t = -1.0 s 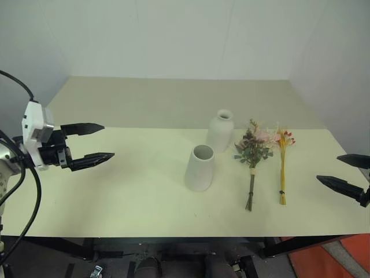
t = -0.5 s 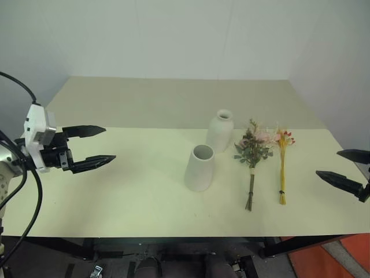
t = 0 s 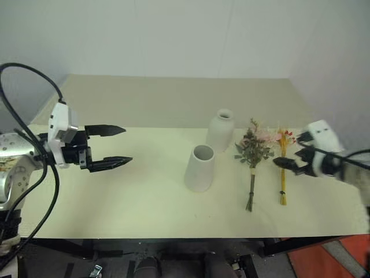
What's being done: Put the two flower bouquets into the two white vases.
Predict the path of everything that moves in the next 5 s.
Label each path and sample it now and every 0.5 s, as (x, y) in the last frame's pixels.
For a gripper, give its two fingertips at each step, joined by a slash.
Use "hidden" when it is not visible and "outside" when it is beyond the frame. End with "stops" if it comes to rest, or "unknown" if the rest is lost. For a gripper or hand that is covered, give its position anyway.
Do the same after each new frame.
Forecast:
yellow wheat bouquet with pink flowers: (283, 160) (283, 160) (286, 155) (291, 118) (263, 50) (247, 41) (236, 53) (232, 83) stops
pink rose bouquet with green leaves: (253, 156) (253, 156) (253, 156) (250, 155) (248, 155) (247, 155) (246, 155) (250, 155) (250, 155) (250, 155) (275, 121)
left gripper: (126, 130)/(133, 158) (135, 134)/(140, 164) (137, 136)/(142, 165) (134, 138)/(141, 166) (122, 136)/(130, 164) (113, 139)/(123, 166) (112, 140)/(122, 167) (113, 136)/(123, 164) (120, 137)/(129, 165) (113, 140)/(122, 167) (101, 143)/(111, 171)
right gripper: (295, 140)/(273, 160) (286, 143)/(273, 166) (282, 155)/(278, 159) (284, 122)/(279, 125) (262, 51)/(258, 50) (244, 46)/(241, 45) (232, 66)/(229, 65) (243, 79)/(220, 83) (280, 133)/(262, 153) (260, 148)/(242, 168) (269, 136)/(264, 139)

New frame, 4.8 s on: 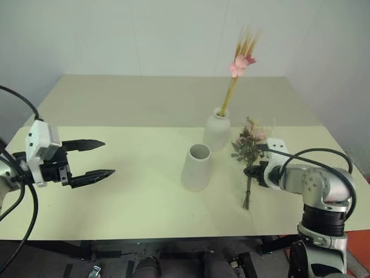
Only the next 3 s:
pink rose bouquet with green leaves: (250, 155) (312, 71) (290, 38) (245, 45) (225, 71) (200, 102) (186, 115)
left gripper: (105, 144)/(115, 171) (95, 143)/(105, 170) (86, 145)/(97, 173) (82, 149)/(93, 177) (80, 149)/(92, 177) (85, 144)/(96, 173) (90, 142)/(100, 170)
right gripper: (248, 166)/(243, 170) (300, 91)/(295, 92) (272, 64)/(267, 63) (227, 83)/(220, 82) (210, 110)/(202, 109) (226, 130)/(212, 140) (300, 143)/(282, 165)

